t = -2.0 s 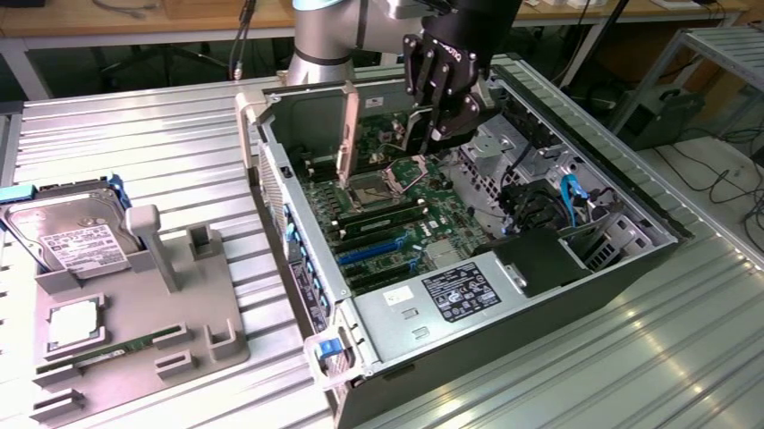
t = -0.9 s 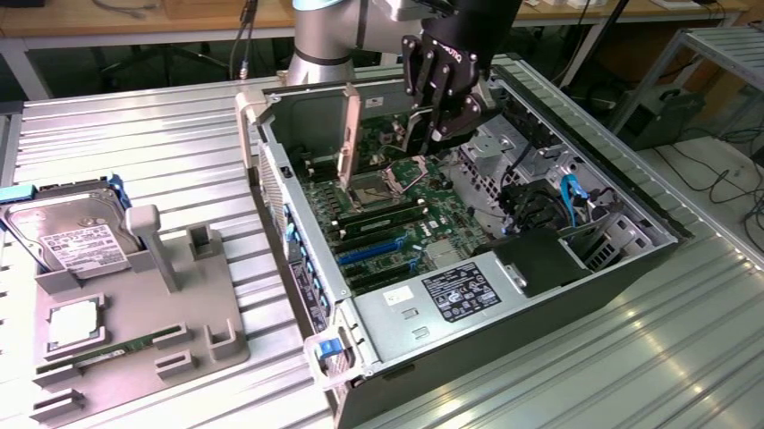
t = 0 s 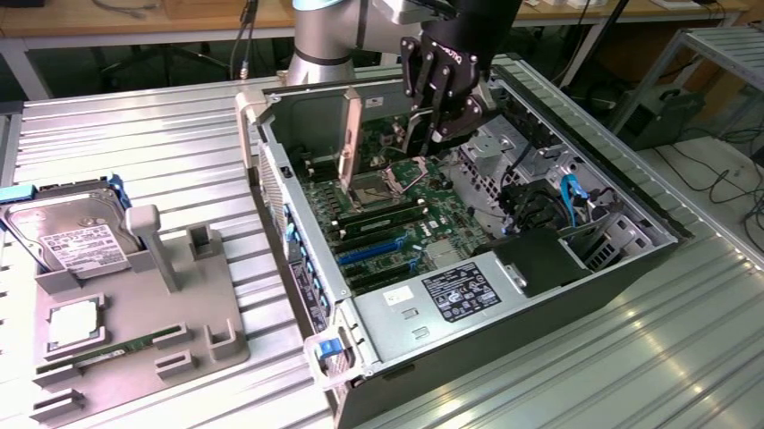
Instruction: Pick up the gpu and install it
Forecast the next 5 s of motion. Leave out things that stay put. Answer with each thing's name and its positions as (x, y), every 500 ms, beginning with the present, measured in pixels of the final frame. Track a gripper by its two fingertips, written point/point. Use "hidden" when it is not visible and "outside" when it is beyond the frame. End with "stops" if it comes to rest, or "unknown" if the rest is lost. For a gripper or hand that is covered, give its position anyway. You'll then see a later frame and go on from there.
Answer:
graphics card with metal bracket: (413, 136) (413, 137) (411, 142) (407, 149) (406, 151) (406, 154) (405, 156) (405, 158) (404, 161) stops
gripper: (419, 141)/(428, 152) (419, 142)/(428, 152) (417, 149)/(426, 159) (415, 155)/(424, 165) (415, 157)/(423, 168) (414, 159)/(423, 169) (414, 161)/(422, 171) (413, 162)/(422, 173) (413, 165)/(421, 175) stops

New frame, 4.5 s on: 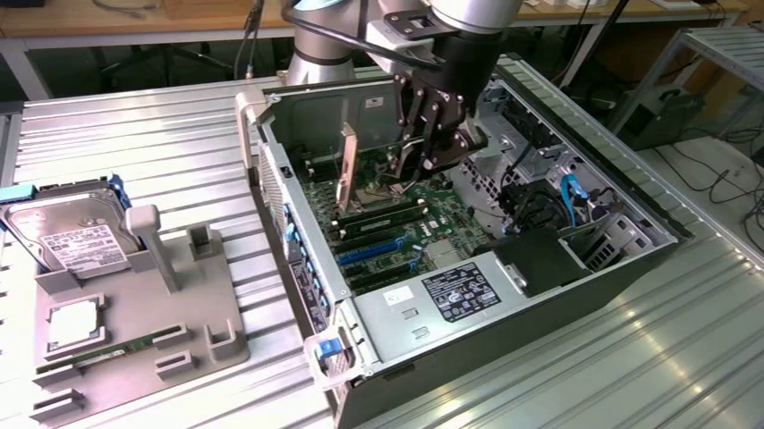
graphics card with metal bracket: (403, 163) (403, 165) (402, 168) (402, 170) (401, 172) (400, 174) (400, 175) (399, 177) stops
gripper: (412, 166)/(421, 177) (411, 169)/(420, 179) (411, 171)/(419, 181) (410, 173)/(418, 183) (410, 175)/(418, 185) (409, 177)/(417, 187) (408, 179)/(417, 189) (408, 180)/(416, 190) stops

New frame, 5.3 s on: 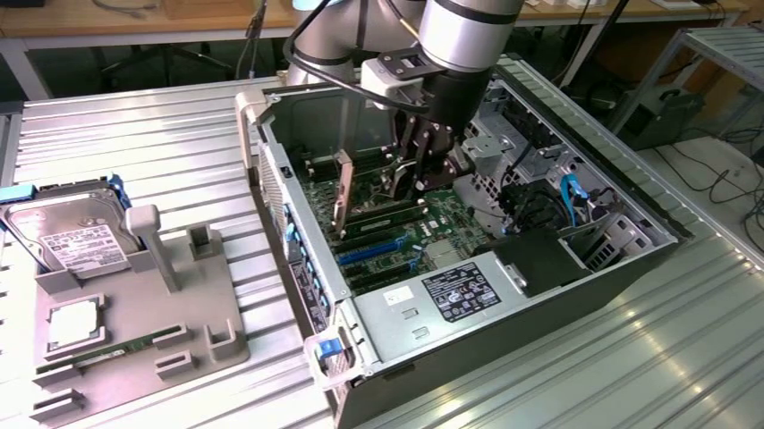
graphics card with metal bracket: (398, 184) (397, 186) (396, 189) (395, 193) (395, 195) (395, 197) (394, 198) (394, 200) (390, 210) (387, 219) (384, 227)
gripper: (406, 186)/(414, 196) (405, 188)/(413, 198) (404, 192)/(412, 202) (403, 194)/(411, 205) (403, 195)/(410, 205) (403, 195)/(410, 205) (403, 197)/(410, 207) (402, 200)/(409, 210) (395, 210)/(401, 220) (386, 228)/(392, 239) (385, 232)/(390, 242)

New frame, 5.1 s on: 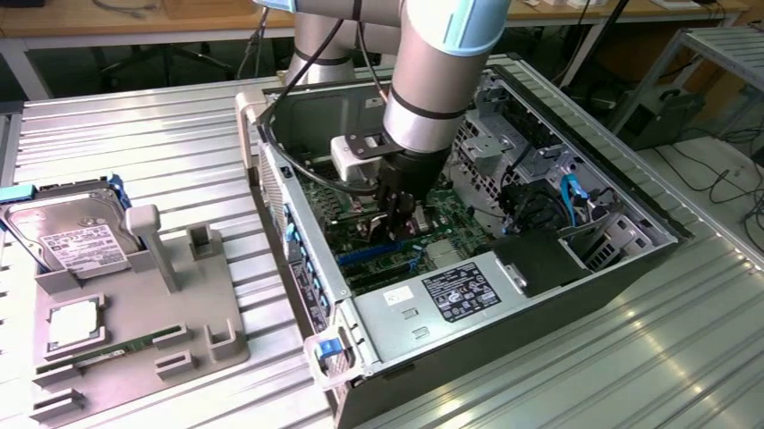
gripper: (385, 232)/(390, 242) (382, 234)/(387, 244) (380, 236)/(386, 246) (379, 237)/(384, 248) (378, 239)/(383, 250) (377, 242)/(382, 252) stops

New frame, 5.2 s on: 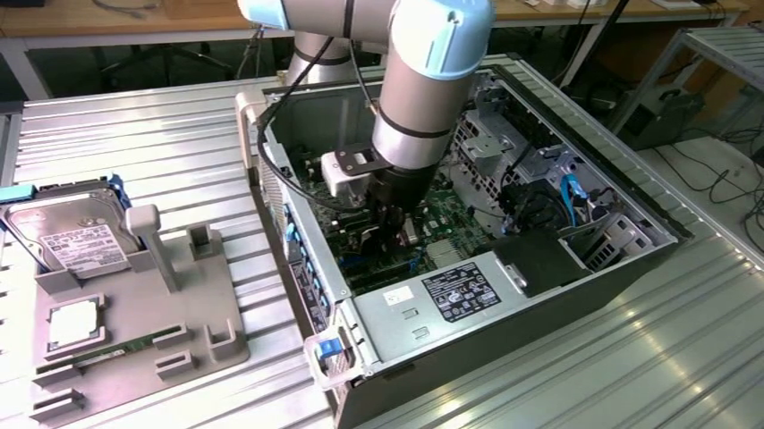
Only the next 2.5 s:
gripper: (376, 239)/(384, 253) (379, 229)/(387, 243) (382, 217)/(390, 232) (383, 212)/(391, 227) (385, 216)/(389, 223) (387, 219)/(387, 220)

